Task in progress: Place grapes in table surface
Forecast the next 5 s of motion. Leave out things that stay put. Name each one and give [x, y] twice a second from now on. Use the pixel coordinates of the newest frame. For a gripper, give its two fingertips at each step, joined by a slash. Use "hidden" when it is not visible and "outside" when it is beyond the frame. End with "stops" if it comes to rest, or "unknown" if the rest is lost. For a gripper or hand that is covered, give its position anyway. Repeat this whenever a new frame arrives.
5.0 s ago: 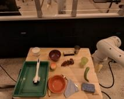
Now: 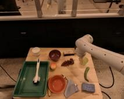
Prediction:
robot's right gripper: [81, 65]/[74, 55] [80, 65]/[73, 55] [80, 65]/[72, 55] [79, 65]/[71, 56] [79, 65]/[70, 56] [78, 65]/[69, 57] [77, 65]/[68, 58] [77, 65]/[67, 58] [76, 65]/[67, 58] [76, 66]/[67, 59] [76, 66]/[67, 59]

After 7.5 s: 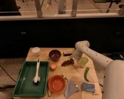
robot's right gripper: [77, 67]/[69, 59] [77, 67]/[69, 60] [75, 66]/[70, 61] [74, 64]/[73, 63] [75, 61]/[75, 61] [76, 62]/[73, 60] [78, 64]/[70, 58] [78, 64]/[68, 57] [76, 66]/[67, 59] [75, 69]/[66, 61] [72, 68]/[67, 63]

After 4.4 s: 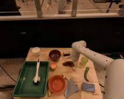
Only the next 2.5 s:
bunch of dark red grapes: [69, 64] [70, 64] [71, 64] [71, 63] [72, 61] [72, 59]
robot's right gripper: [75, 69]/[66, 61] [73, 69]/[67, 63] [71, 66]/[69, 64] [70, 64]/[70, 63] [71, 61]/[71, 61] [72, 60]/[71, 60]

